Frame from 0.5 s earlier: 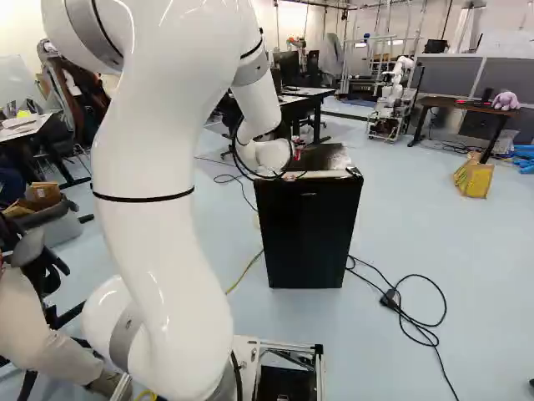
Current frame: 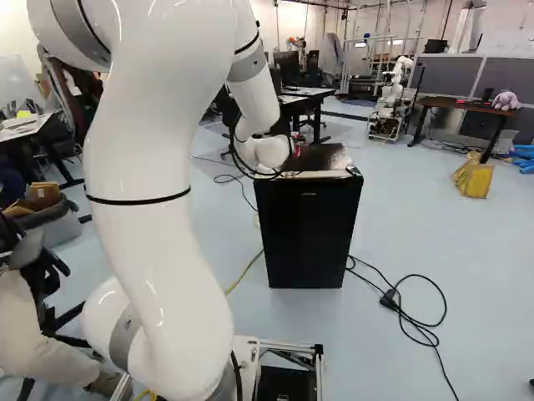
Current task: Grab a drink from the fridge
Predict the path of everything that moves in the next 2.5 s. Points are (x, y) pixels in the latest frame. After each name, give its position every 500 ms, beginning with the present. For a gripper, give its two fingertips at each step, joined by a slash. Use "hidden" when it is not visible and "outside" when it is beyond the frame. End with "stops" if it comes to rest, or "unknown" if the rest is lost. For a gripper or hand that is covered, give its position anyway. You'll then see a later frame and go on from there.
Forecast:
robot gripper: (302, 142)/(288, 140) (297, 144)/(283, 142) (290, 151)/(275, 148) (278, 161)/(263, 157) (268, 173)/(253, 168) (261, 184)/(245, 177)

